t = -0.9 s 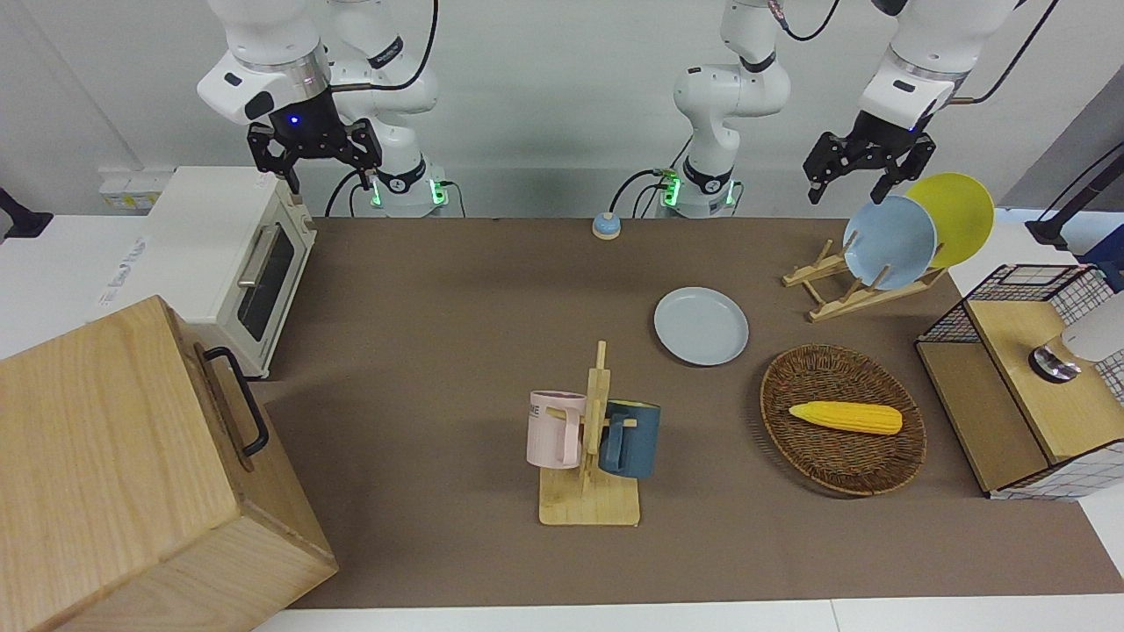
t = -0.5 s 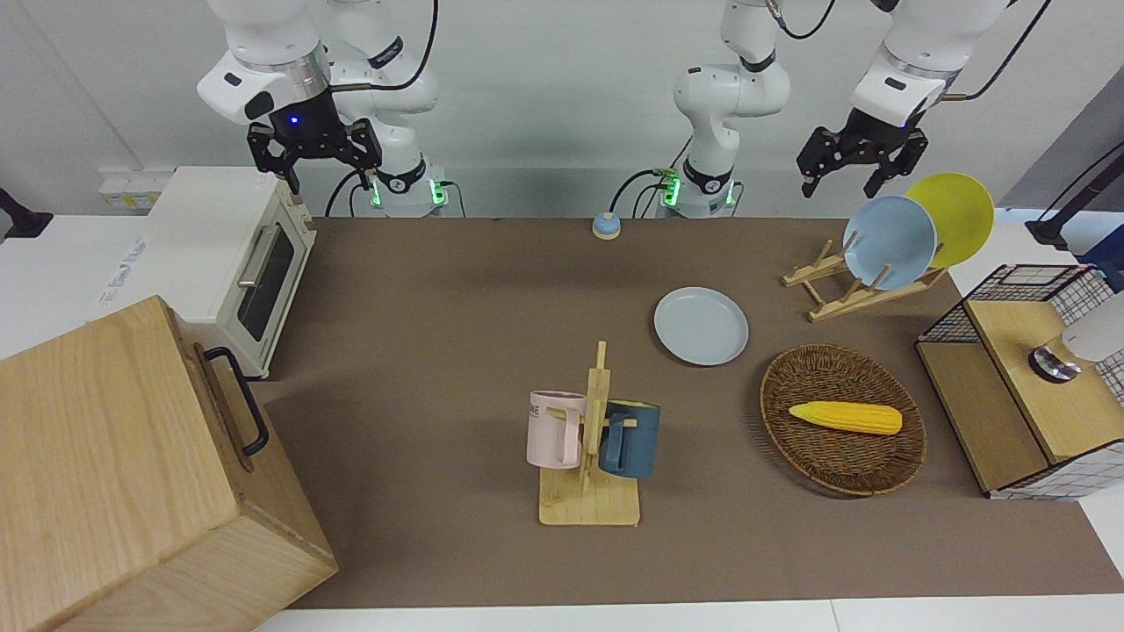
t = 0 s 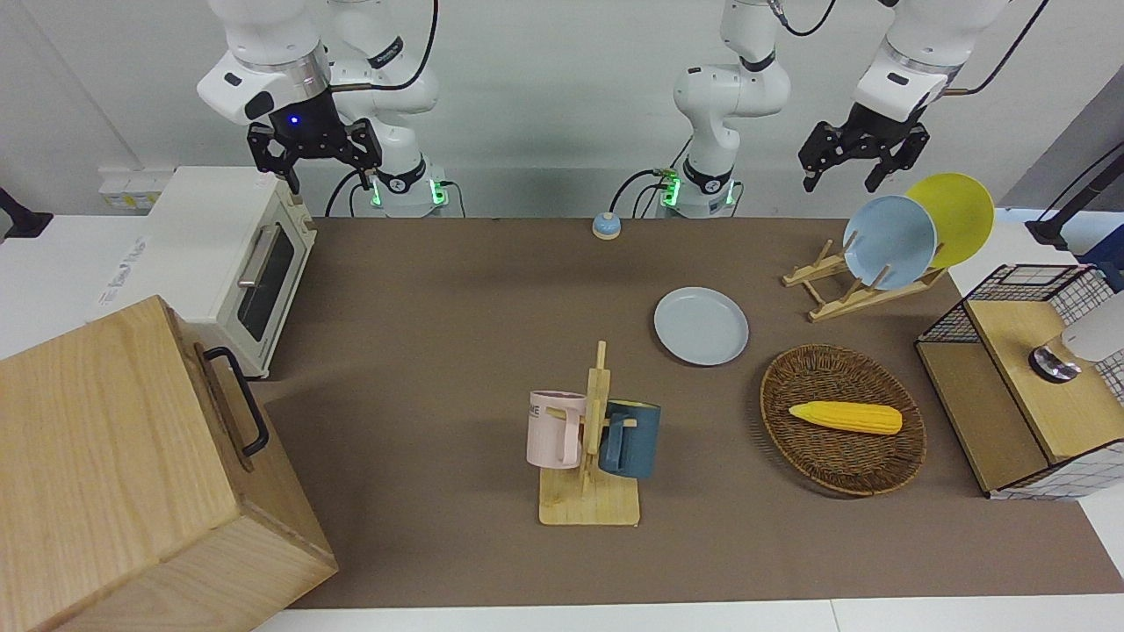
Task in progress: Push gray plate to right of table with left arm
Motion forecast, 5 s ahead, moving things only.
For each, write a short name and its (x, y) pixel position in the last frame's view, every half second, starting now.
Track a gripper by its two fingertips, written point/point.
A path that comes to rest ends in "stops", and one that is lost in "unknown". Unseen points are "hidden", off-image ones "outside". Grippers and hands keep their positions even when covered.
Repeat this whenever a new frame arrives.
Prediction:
gray plate: (701, 327) (701, 327) (701, 327) (701, 327) (701, 327) (701, 327) (700, 327) (697, 327) (678, 325) (632, 325) (580, 321)
robot's left gripper: (809, 187)/(866, 187) (802, 187)/(858, 186) (788, 222)/(840, 220) (762, 277)/(807, 275) (739, 305)/(778, 302) (732, 312)/(764, 309) (731, 317)/(749, 315) (737, 316)/(738, 316) (718, 316)/(719, 315) (673, 313)/(674, 313) (621, 307)/(622, 307)

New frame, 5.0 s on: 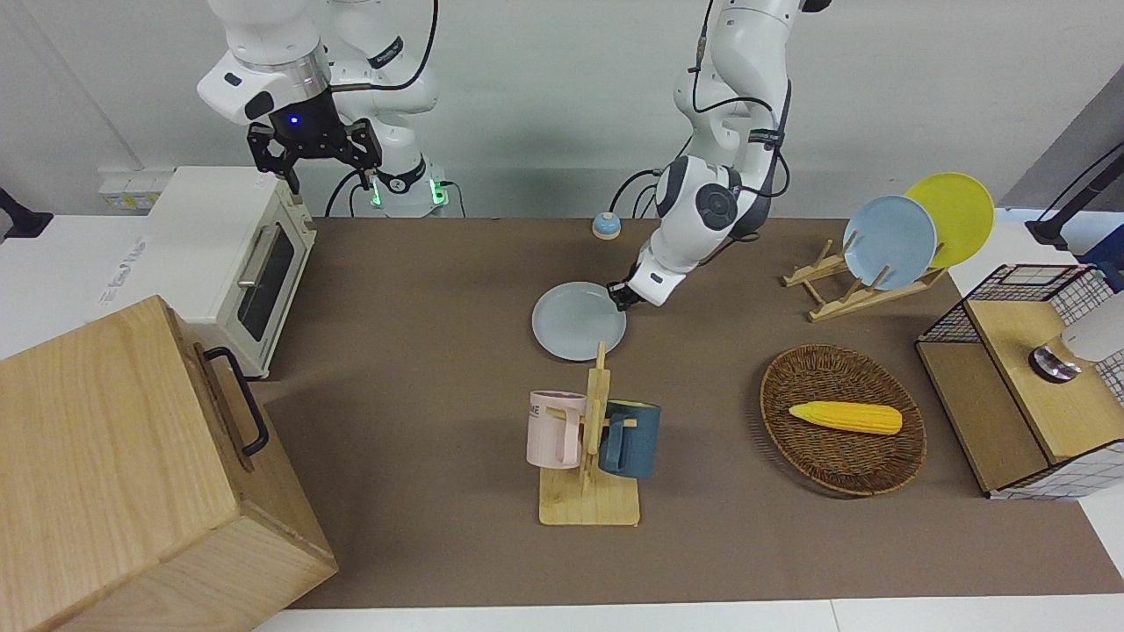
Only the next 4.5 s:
gray plate: (580, 321) (537, 320) (512, 316) (494, 315) stops
robot's left gripper: (621, 307)/(622, 307) (575, 305)/(576, 305) (554, 300)/(555, 300) (533, 299)/(534, 299) (520, 302)/(538, 300) (558, 305)/(600, 302) (663, 282)/(710, 279) (752, 227)/(801, 221) (790, 185)/(841, 177) (794, 186)/(844, 177)

